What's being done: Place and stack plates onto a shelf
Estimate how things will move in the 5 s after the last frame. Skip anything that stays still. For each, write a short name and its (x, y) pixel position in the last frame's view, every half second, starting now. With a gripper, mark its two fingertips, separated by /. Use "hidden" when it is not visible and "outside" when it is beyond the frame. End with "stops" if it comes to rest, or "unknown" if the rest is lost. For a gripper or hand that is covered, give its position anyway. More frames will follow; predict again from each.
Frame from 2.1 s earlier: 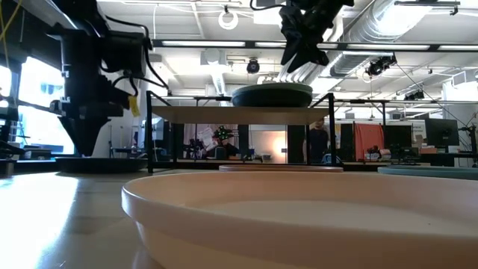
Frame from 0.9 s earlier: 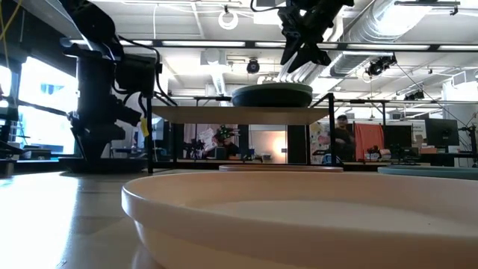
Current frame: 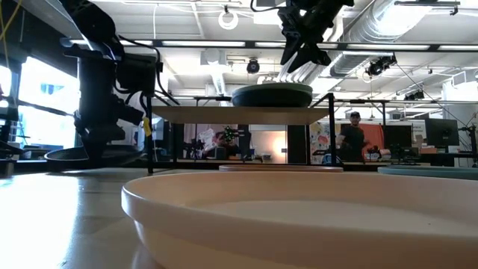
black plate: (93, 157) (82, 150) (83, 129) (89, 104) (115, 72) (149, 42) (165, 34) (186, 41) (200, 45) (210, 37) (218, 32)
robot's left gripper: (95, 164)/(95, 164) (97, 150)/(97, 150) (101, 126)/(101, 126) (102, 101)/(102, 101) (124, 65)/(124, 65) (139, 42)/(139, 42) (147, 36)/(147, 36) (156, 43)/(156, 43) (170, 49)/(170, 49) (182, 44)/(182, 44) (192, 38)/(192, 38)
robot's right gripper: (282, 65)/(288, 71) (282, 65)/(288, 71) (282, 65)/(288, 71) (282, 65)/(288, 71) (280, 64)/(284, 70) (276, 61)/(281, 68) (269, 59)/(277, 68) (254, 42)/(262, 53) (246, 29)/(253, 42) stops

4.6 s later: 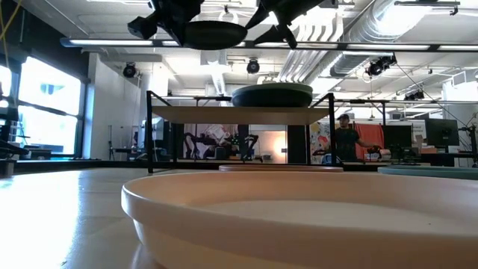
black plate: (212, 35) (220, 31) (222, 30) (222, 29) (224, 28) (234, 33) (251, 52) (266, 70) (269, 80) (269, 88) (271, 89)
robot's left gripper: (183, 43)/(183, 43) (192, 38)/(192, 38) (194, 39)/(193, 40) (195, 39)/(193, 42) (197, 33)/(194, 40) (188, 20)/(187, 28) (184, 22)/(187, 28) (187, 32)/(192, 35) stops
robot's right gripper: (245, 30)/(253, 42) (247, 32)/(253, 42) (250, 37)/(250, 37) (250, 37)/(250, 37) (251, 38)/(251, 38) (261, 44)/(261, 44) (283, 66)/(283, 66) (295, 74)/(295, 74) (298, 83)/(298, 84) (297, 88)/(297, 88) (294, 86)/(300, 91)

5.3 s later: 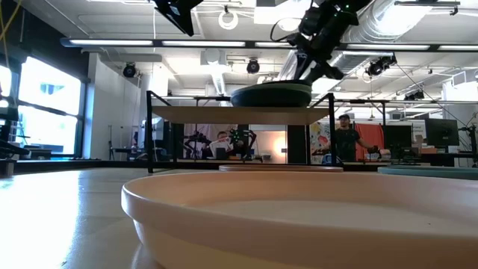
robot's left gripper: (187, 32)/(192, 35) (187, 32)/(192, 35) (188, 33)/(193, 35) (188, 33)/(193, 35) (187, 33)/(192, 36) (188, 43)/(193, 42) (175, 46)/(179, 44) (142, 63)/(143, 63) (117, 75)/(115, 75) (101, 78)/(99, 79) (90, 73)/(87, 73)
robot's right gripper: (294, 82)/(301, 87) (298, 79)/(305, 84) (302, 82)/(308, 87) (303, 85)/(310, 89) (304, 87)/(311, 90) (295, 68)/(301, 75) (299, 56)/(304, 64) (303, 46)/(310, 54) (335, 21)/(344, 31) (374, 39)/(384, 46) (400, 67)/(407, 67)

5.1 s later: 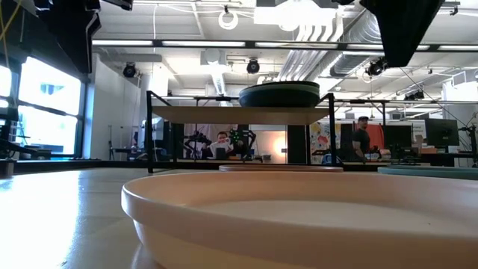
pale green plate with label: (444, 177) (444, 177) (444, 177) (444, 177) (444, 177) (444, 176) (447, 169) (420, 129) (361, 79) (317, 56) (286, 50)
robot's left gripper: (90, 73)/(87, 73) (92, 73)/(90, 73) (100, 77)/(100, 77) (112, 80)/(113, 80) (138, 81)/(143, 80) (146, 82)/(152, 80) (147, 82)/(152, 80) (178, 77)/(188, 70) (206, 66)/(215, 55) (206, 56)/(215, 44) (195, 37)/(204, 26)
robot's right gripper: (396, 68)/(403, 67) (445, 97)/(451, 97) (465, 109)/(474, 114) (464, 145)/(472, 149) (469, 168)/(472, 170) outside (470, 177)/(470, 177) (422, 102)/(422, 102) (366, 36)/(366, 36) (337, 11)/(337, 11) outside

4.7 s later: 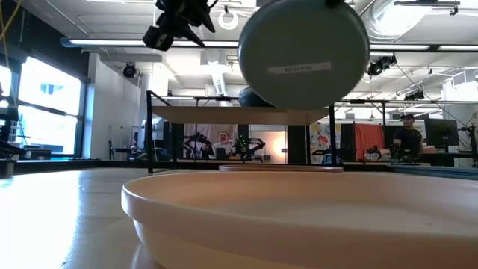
pale green plate with label: (304, 54) (274, 48) (250, 43) (247, 45) (247, 45) (248, 43) (238, 52) (219, 68) (209, 80) (202, 91) (202, 98)
robot's left gripper: (203, 46)/(212, 34) (192, 41)/(201, 31) (189, 56)/(199, 48) (193, 73)/(203, 66) (202, 70)/(208, 66) (206, 70)/(206, 70) (203, 73)/(203, 73) (186, 80)/(186, 80) (172, 85)/(172, 85) (174, 88)/(174, 88) (176, 97)/(176, 97)
robot's right gripper: (328, 10)/(328, 10) (282, 1)/(282, 1) (269, 12)/(269, 12) (266, 17)/(266, 17) (266, 19)/(266, 19) (266, 18)/(266, 18) (267, 16)/(264, 21) (289, 3)/(284, 12) (296, 4)/(290, 12) (290, 16)/(286, 22) (287, 23)/(284, 29)

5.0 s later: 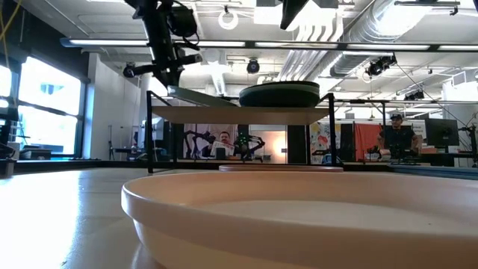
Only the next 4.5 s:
robot's left gripper: (176, 97)/(176, 97) (177, 100)/(177, 100) (173, 101)/(179, 100) (181, 92)/(186, 89) (186, 72)/(190, 67) (141, 68)/(145, 66) (115, 50)/(119, 48) (109, 32)/(113, 29) (83, 57)/(88, 56) (74, 60)/(77, 58)
robot's right gripper: (287, 23)/(284, 29) (287, 23)/(284, 29) (287, 23)/(284, 29) (287, 23)/(285, 29) (300, 10)/(296, 21) (303, 19)/(294, 31) (305, 54)/(296, 64) (302, 99)/(295, 105) (314, 112)/(306, 117) (313, 109)/(306, 114)

